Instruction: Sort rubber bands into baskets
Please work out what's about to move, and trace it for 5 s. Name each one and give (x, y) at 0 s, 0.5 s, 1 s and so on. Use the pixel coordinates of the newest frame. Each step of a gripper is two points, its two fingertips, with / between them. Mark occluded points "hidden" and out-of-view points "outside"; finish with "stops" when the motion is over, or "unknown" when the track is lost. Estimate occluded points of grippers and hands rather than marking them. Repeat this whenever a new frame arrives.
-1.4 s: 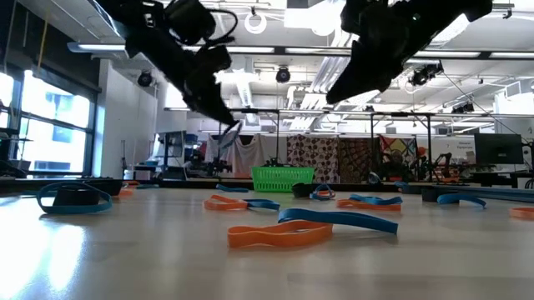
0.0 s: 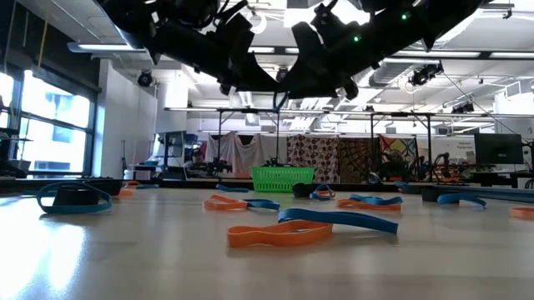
blue rubber band: (280, 97) (294, 95) (308, 94) (334, 92) (395, 88) hidden hidden hidden hidden hidden hidden
robot's right gripper: (278, 89)/(288, 95) (282, 92)/(283, 93) (291, 93)/(291, 93) (317, 83)/(317, 83) (438, 82)/(438, 82) outside outside outside outside outside outside

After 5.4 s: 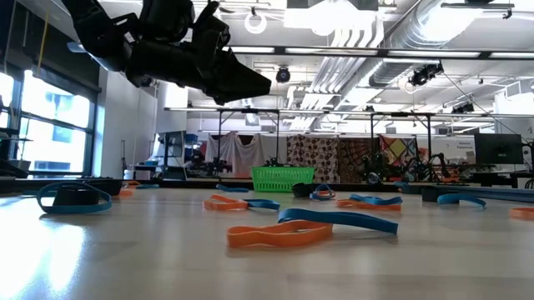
blue rubber band: (407, 186) (407, 186) (407, 186) (407, 186) (407, 186) (407, 186) (407, 186) (407, 186) (407, 186) (412, 183) (406, 175)
robot's left gripper: (269, 90)/(270, 84) (269, 90)/(270, 84) (268, 91)/(270, 86) (266, 97)/(268, 93) (251, 93)/(251, 93) (245, 95)/(245, 95) (244, 99)/(244, 99) (244, 100)/(244, 100) (244, 104)/(244, 104) stops
robot's right gripper: outside outside outside outside (431, 139)/(431, 139) (381, 148)/(381, 148) (406, 166)/(410, 165) (412, 185)/(426, 181) (413, 188)/(426, 185) (417, 189)/(418, 189) (406, 184)/(407, 184)

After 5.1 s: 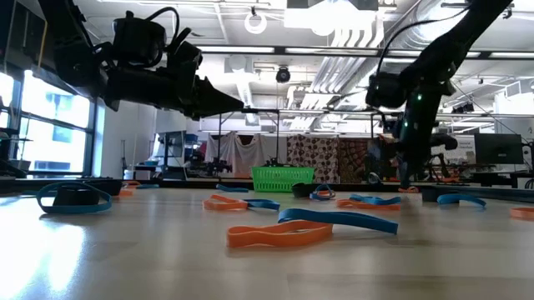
blue rubber band: (404, 173) (389, 168) (394, 184) (399, 192) stops
small black object: (406, 182) (384, 168) (375, 171) (335, 153) (298, 137) (284, 146) (284, 164) hidden hidden hidden hidden
robot's left gripper: (243, 106)/(243, 106) (243, 106)/(243, 106) (243, 106)/(243, 106) (243, 106)/(243, 106) (243, 105)/(243, 105) (242, 105)/(242, 105) (242, 105)/(242, 105) (242, 106)/(242, 106) (242, 106)/(242, 106) (241, 105)/(241, 105) (223, 133)/(223, 133)
robot's right gripper: (403, 179)/(403, 179) (386, 153)/(386, 153) (376, 171)/(376, 171) (332, 147)/(332, 147) (296, 121)/(296, 121) (272, 143)/(272, 143) (278, 172)/(278, 172) (280, 181)/(280, 181) (276, 167)/(282, 168) (262, 144)/(263, 144) (268, 112)/(268, 112)

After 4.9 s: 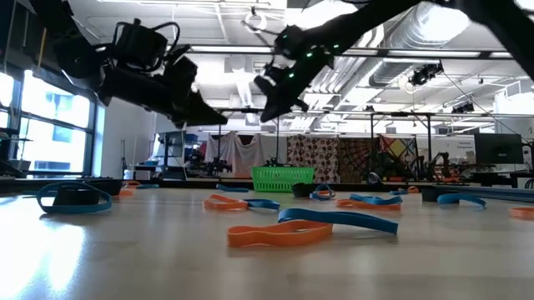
robot's left gripper: (227, 123)/(227, 123) (220, 139)/(220, 139) (222, 160)/(225, 161) (217, 181)/(222, 184) (220, 183)/(222, 184) (220, 183)/(220, 184) (221, 182)/(224, 183) (217, 191)/(220, 192) (223, 176)/(223, 176) (221, 175)/(223, 176) (215, 188)/(219, 190)
robot's right gripper: (262, 119)/(262, 119) (295, 102)/(295, 102) (302, 103)/(302, 103) (300, 101)/(300, 101) (300, 101)/(300, 101) (300, 101)/(300, 101) (300, 101)/(300, 101) (300, 100)/(300, 100) (299, 101)/(299, 101) (295, 96)/(295, 97) (294, 95)/(295, 97)

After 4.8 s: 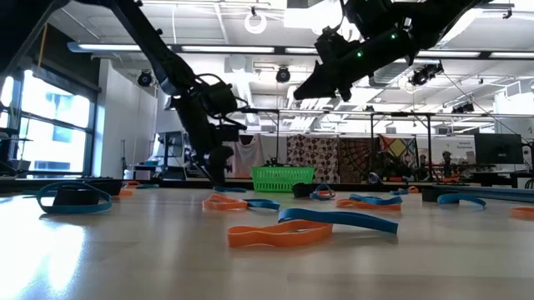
blue rubber band: (230, 189) (232, 181) (234, 172) (250, 131) (256, 124) (261, 118) (264, 116) (267, 117) (271, 120) (288, 118) (372, 93)
robot's left gripper: (218, 185)/(222, 187) (218, 191)/(219, 191) (228, 169)/(228, 169) (241, 131)/(241, 131) (250, 123)/(250, 123) (253, 120)/(253, 120) (256, 117)/(256, 117) (265, 109)/(266, 108) (264, 119)/(268, 117) (252, 94)/(255, 90) (241, 91)/(243, 86)
robot's right gripper: (294, 96)/(295, 97) (294, 96)/(295, 97) (292, 94)/(294, 95) (291, 85)/(299, 86) (271, 101)/(281, 95) (266, 119)/(276, 110) (271, 118)/(273, 116) (272, 117)/(273, 117) (274, 121)/(274, 121) (294, 118)/(294, 118) (376, 86)/(376, 86)

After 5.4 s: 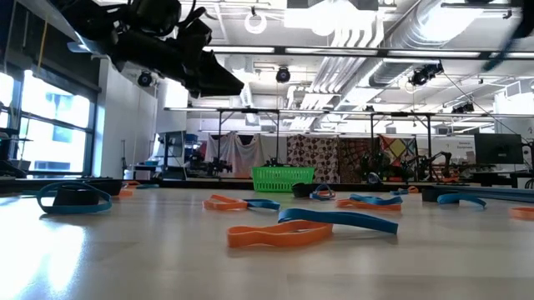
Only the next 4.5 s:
robot's left gripper: (241, 91)/(243, 86) (241, 91)/(244, 85) (242, 91)/(244, 85) (242, 90)/(244, 85) (242, 90)/(244, 85) (241, 92)/(243, 88) (236, 105)/(235, 100) (236, 104)/(235, 99) (229, 107)/(228, 103) (229, 105)/(228, 101)
robot's right gripper: outside outside outside outside outside outside outside (411, 104)/(416, 108) (347, 147)/(351, 147) (342, 177)/(343, 172)

